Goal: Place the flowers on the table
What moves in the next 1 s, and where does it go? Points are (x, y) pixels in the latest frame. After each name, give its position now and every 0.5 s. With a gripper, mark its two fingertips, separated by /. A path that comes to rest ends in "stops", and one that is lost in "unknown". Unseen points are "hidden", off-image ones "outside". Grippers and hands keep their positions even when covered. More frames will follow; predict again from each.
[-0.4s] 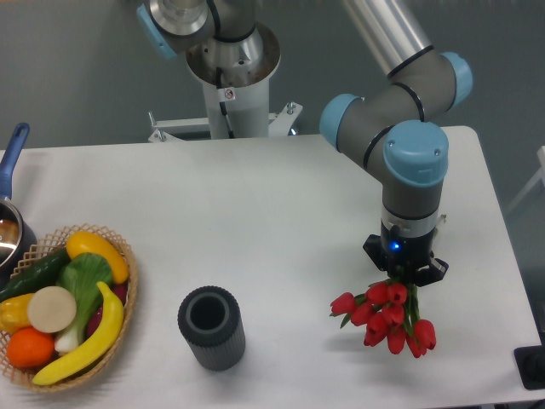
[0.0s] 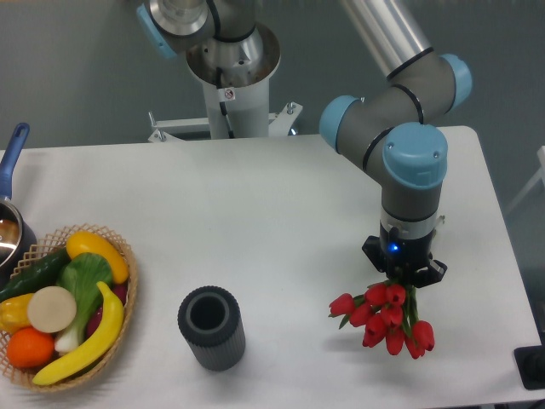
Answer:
red tulip bouquet: (391, 310) (376, 324) (369, 331)
gripper: (402, 289)/(401, 288) (388, 306)/(382, 303) (389, 316)/(368, 306)

